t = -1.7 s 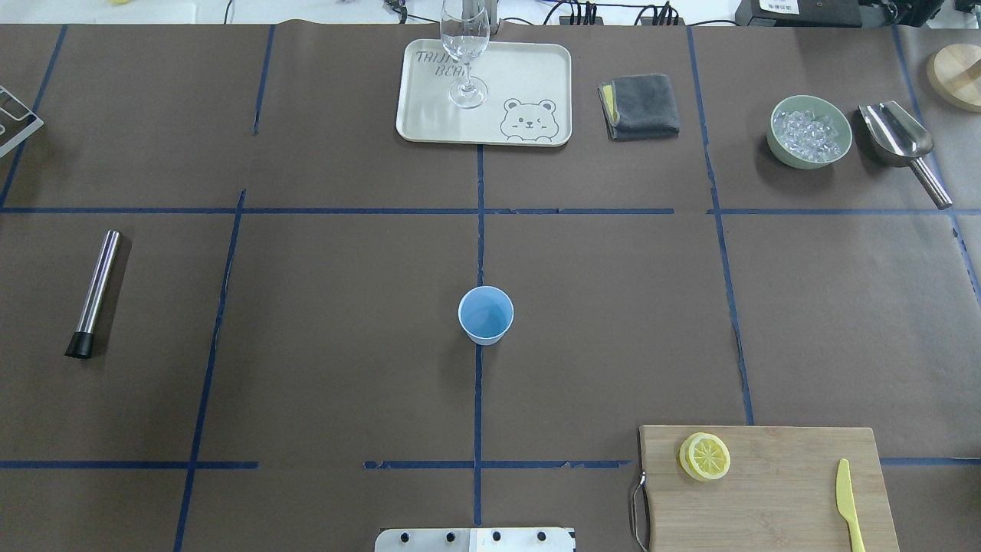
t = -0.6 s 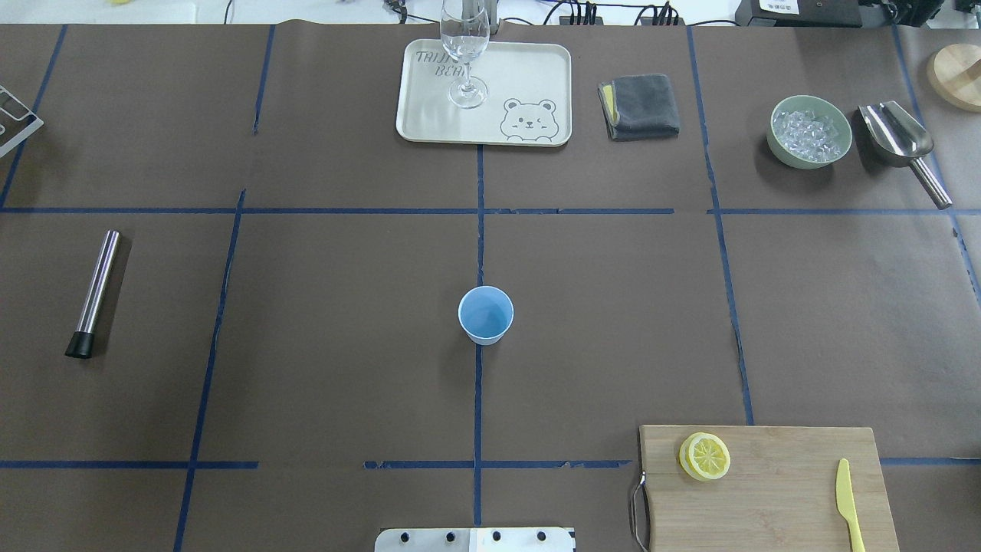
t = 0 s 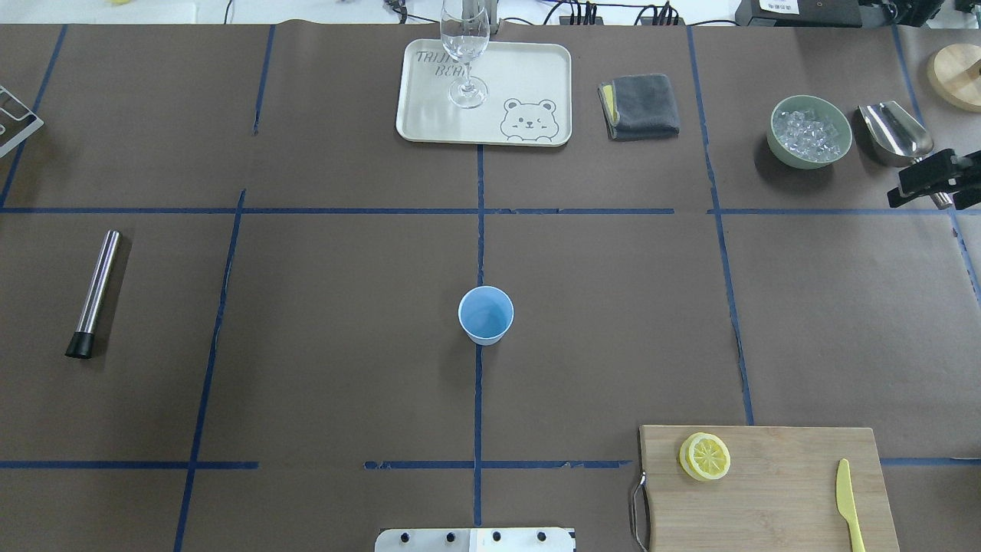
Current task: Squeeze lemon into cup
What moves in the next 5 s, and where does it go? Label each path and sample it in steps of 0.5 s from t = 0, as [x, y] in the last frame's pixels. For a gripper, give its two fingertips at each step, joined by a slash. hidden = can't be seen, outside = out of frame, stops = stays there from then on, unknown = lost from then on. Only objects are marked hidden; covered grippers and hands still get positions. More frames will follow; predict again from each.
robot's right gripper: [888, 203]/[949, 204] [808, 275]/[869, 277] [742, 372]/[805, 375] [699, 435]/[763, 437] [675, 448]/[738, 450] [676, 459]/[738, 460] stops

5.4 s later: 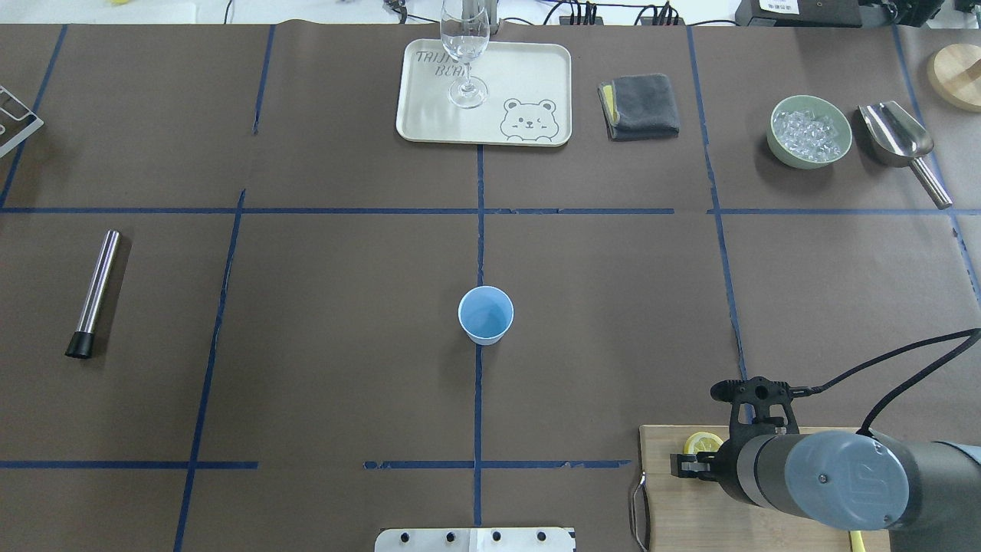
yellow lemon slice: [707, 452] [707, 451] [712, 448] [718, 443] [719, 433] [678, 395] [609, 350] [565, 333] [521, 317] [487, 305] [487, 311]
lemon rind ring: [705, 457] [706, 455] [712, 451] [720, 448] [728, 447] [734, 448] [734, 448] hidden hidden hidden hidden
robot's right gripper: [682, 463]/[726, 465] [685, 463]/[722, 464] [689, 460]/[724, 461] [692, 458]/[732, 459] [693, 442]/[732, 445] [661, 407]/[701, 413] [552, 345]/[594, 353] [472, 303]/[511, 311] [464, 302]/[502, 309] [464, 309]/[505, 316] [453, 305]/[514, 316]

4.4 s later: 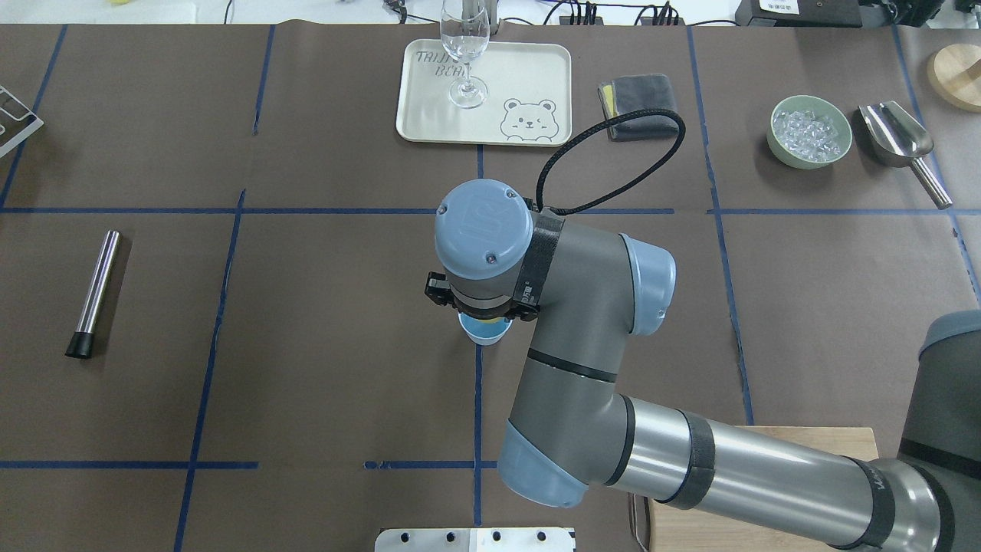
robot's left gripper: outside outside outside outside outside outside/[37, 208] [27, 246]/[83, 246] [61, 267]/[114, 268] [69, 274]/[120, 276] [77, 276]/[122, 278] [85, 278]/[123, 279]
robot's right gripper: [465, 309]/[505, 316] [456, 307]/[510, 317] [494, 285]/[558, 293] [609, 232]/[676, 226] [742, 168]/[807, 160] [871, 146]/[932, 135] [902, 165]/[961, 152] stops

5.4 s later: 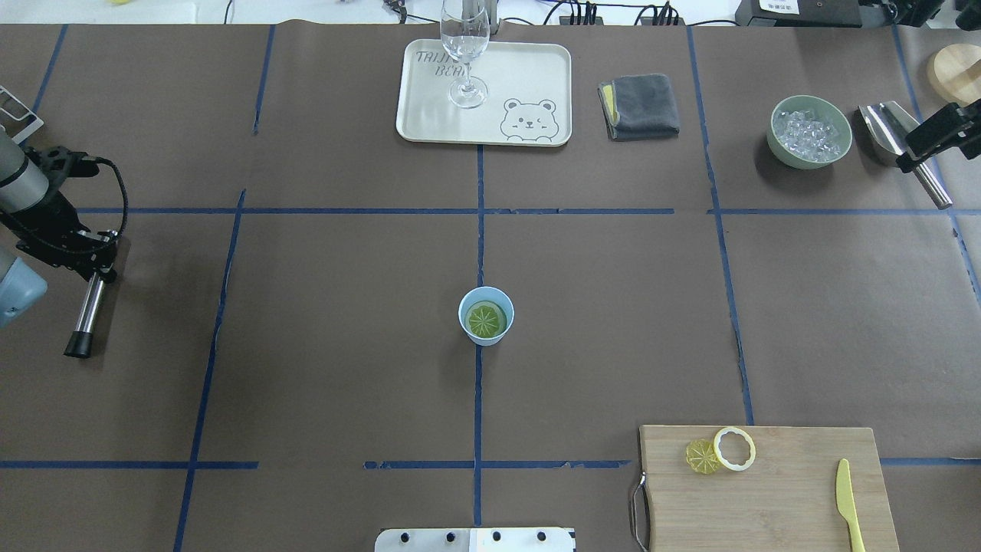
steel muddler with black tip: [93, 296] [91, 272] [111, 215] [162, 178] [292, 160] [343, 131] [389, 119] [441, 192] [470, 240] [476, 245] [479, 266]
robot's left gripper: [96, 280]/[111, 281] [96, 260]/[112, 262] [92, 186]/[111, 191] [178, 161]/[196, 168] [288, 145]/[306, 150] [350, 113]/[366, 120] [390, 105]/[407, 114] [443, 192]/[460, 202] [467, 224]/[484, 235] [470, 230]/[487, 241] [472, 250]/[488, 260]
robot's right gripper: [903, 166]/[962, 153] [903, 165]/[962, 152] [903, 167]/[962, 155] [909, 178]/[968, 167] [965, 191]/outside outside outside stops

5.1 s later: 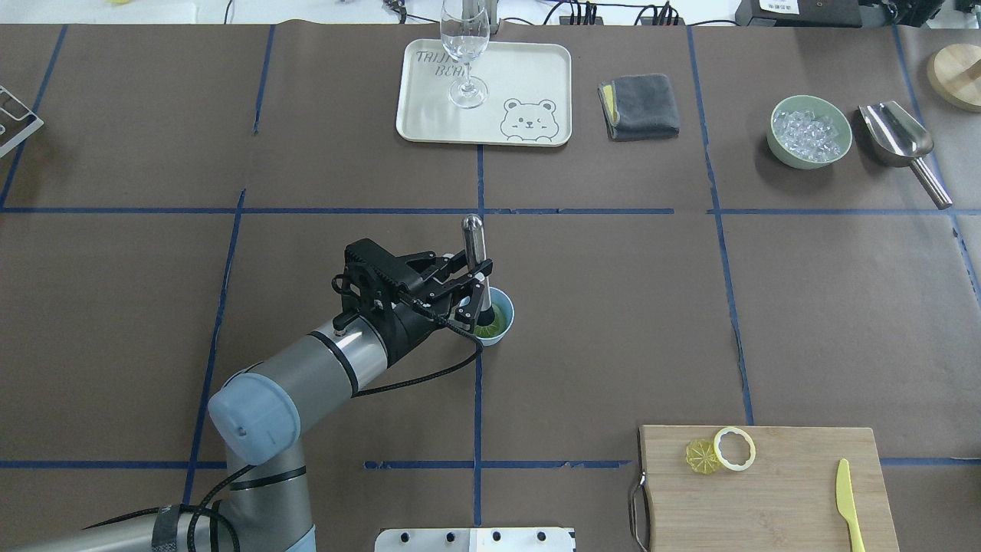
steel muddler with black tip: [480, 270] [487, 281] [486, 245] [462, 208] [417, 201] [370, 239] [293, 260] [216, 282] [152, 295] [107, 305] [118, 304]
robot's left gripper: [474, 254]/[489, 265] [483, 267]/[498, 278] [486, 247]/[502, 258] [463, 176]/[480, 189] [408, 184]/[423, 193] [363, 224]/[380, 226] [270, 243]/[289, 240] [173, 272]/[193, 274] [100, 285]/[120, 288] [108, 288]/[127, 290] [114, 287]/[134, 288]

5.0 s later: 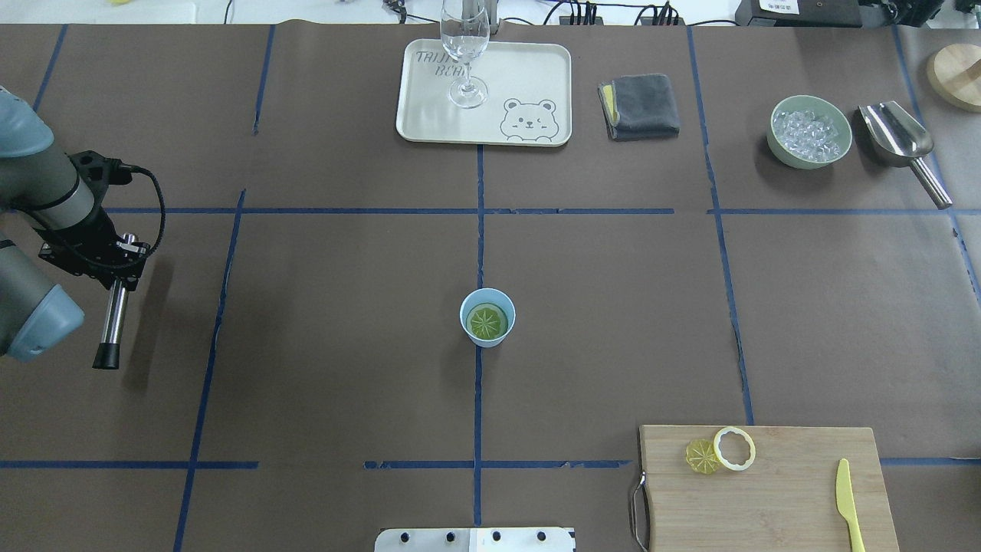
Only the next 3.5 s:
robot's left gripper: [114, 287]/[134, 288] [88, 270]/[147, 273] outside/[51, 189] outside outside outside outside outside

